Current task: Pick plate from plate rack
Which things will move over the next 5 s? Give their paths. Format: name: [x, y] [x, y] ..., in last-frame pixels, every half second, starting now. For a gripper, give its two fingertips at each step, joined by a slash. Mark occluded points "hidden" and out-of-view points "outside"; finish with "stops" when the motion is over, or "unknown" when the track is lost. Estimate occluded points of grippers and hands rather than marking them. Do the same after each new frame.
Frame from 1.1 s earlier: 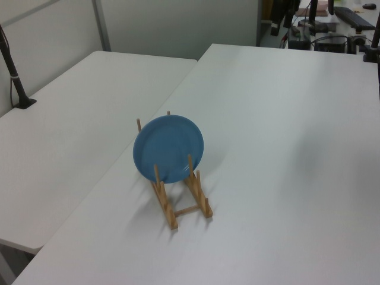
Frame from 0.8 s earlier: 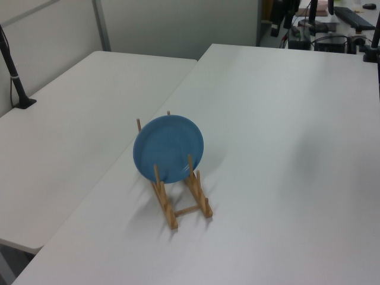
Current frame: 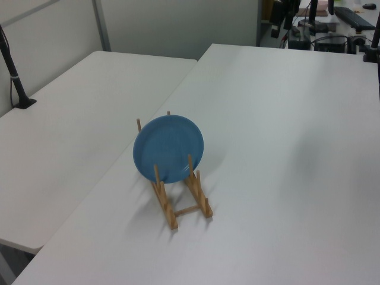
blue plate: [168, 149] [168, 149] [168, 149] [168, 149] [168, 149] [168, 149] [168, 149] [168, 149] [168, 149] [153, 134] [165, 110]
wooden plate rack: [174, 174] [174, 174] [174, 174] [174, 174] [174, 174] [174, 174] [174, 174] [174, 174] [174, 174] [163, 175] [163, 175]
gripper: [286, 30]/[274, 38] [286, 30]/[275, 38] [283, 31]/[278, 40] [282, 35]/[280, 46] [267, 36]/[266, 48] [231, 52]/[227, 65] [204, 85]/[196, 97] [192, 113]/[183, 127] [180, 120]/[173, 128] [174, 116]/[173, 118] [184, 92]/[183, 93]

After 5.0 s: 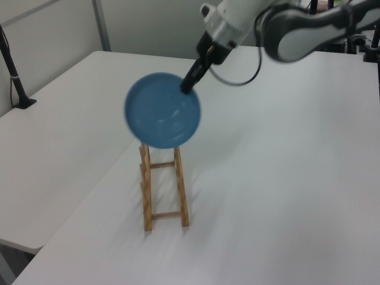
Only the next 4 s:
blue plate: [163, 110] [233, 87] [281, 73] [294, 88] [288, 108] [290, 117] [289, 120] stops
gripper: [182, 93]/[181, 94] [245, 62]/[245, 63] [285, 50]/[285, 50] [297, 69]/[297, 70] [291, 94]/[291, 94] [292, 98]/[292, 102] [288, 81]/[287, 88] [285, 54]/[275, 60] [290, 30]/[275, 35]

